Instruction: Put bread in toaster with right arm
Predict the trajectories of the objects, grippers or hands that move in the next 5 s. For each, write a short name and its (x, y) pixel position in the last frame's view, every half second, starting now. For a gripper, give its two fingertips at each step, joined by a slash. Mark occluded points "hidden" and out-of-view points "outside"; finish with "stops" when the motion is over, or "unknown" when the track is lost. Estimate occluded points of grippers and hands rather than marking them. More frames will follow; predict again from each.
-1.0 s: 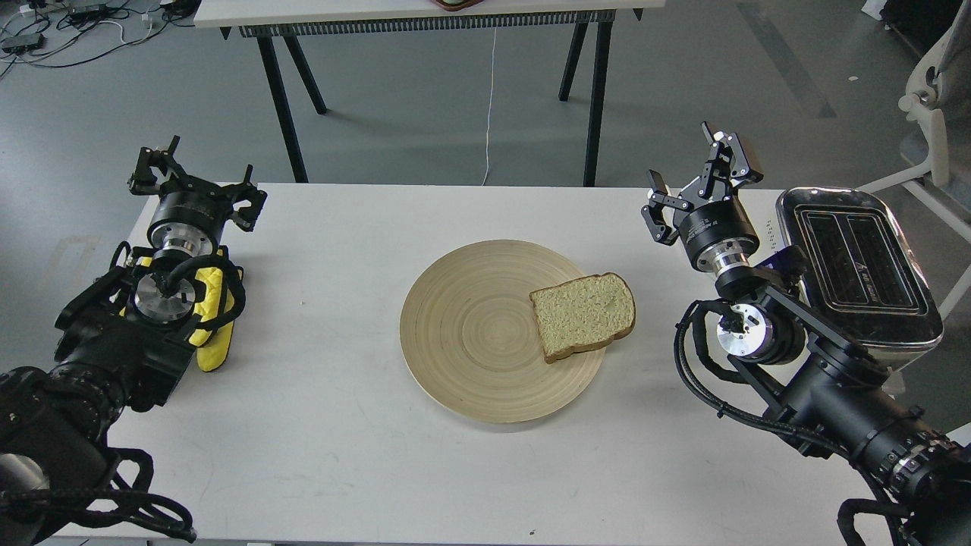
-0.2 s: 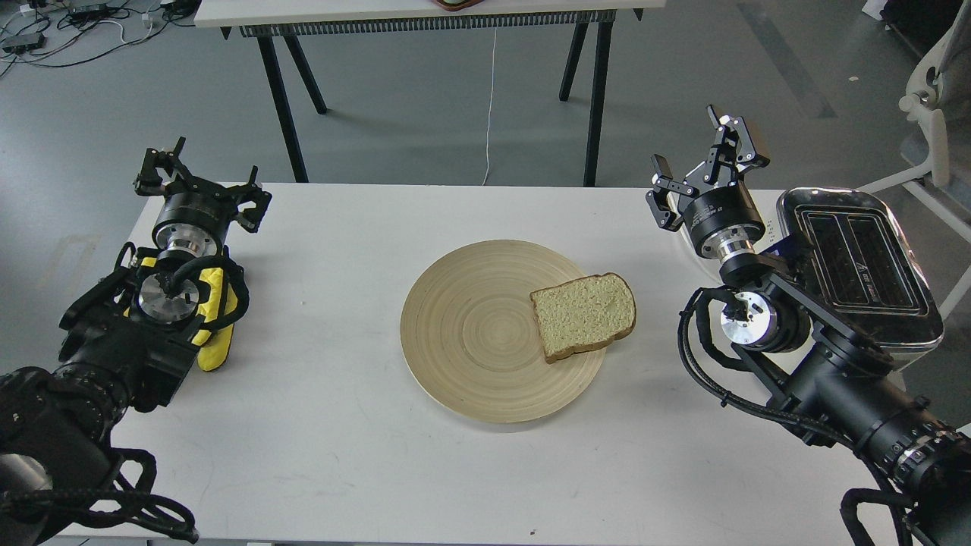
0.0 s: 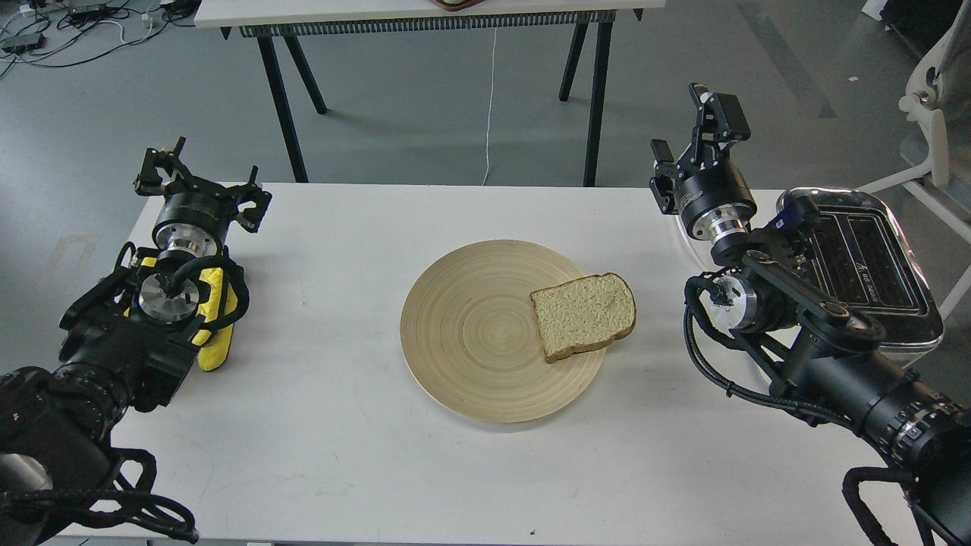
slice of bread: (583, 315) (583, 315) (583, 315) (583, 315) (583, 315) (583, 315) (573, 306) (713, 178) (915, 127) (916, 209) (886, 232)
robot's right gripper: (696, 90)/(660, 140) (656, 146)/(662, 187) (659, 187)/(668, 226) (650, 242)/(662, 278) (636, 271)/(649, 302) (618, 288)/(626, 303) (619, 282)/(619, 282) (709, 145)/(709, 146) outside outside (951, 194)/(951, 195)

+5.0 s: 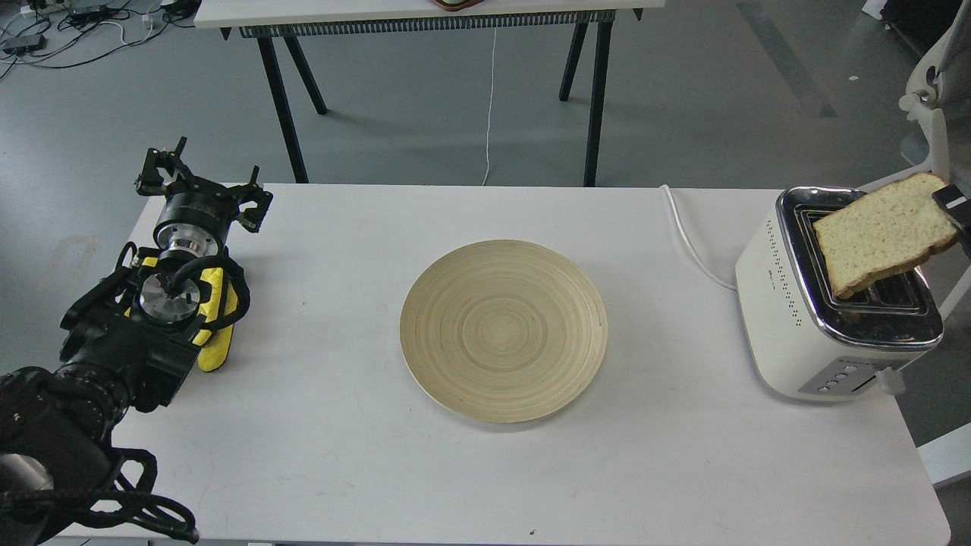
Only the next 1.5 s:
slice of bread: (884, 234) (875, 238) (845, 252) hidden
robot's right gripper: (948, 196)/(948, 196) (920, 197)/(931, 212) (879, 174)/(897, 211) (852, 36)/(799, 95)

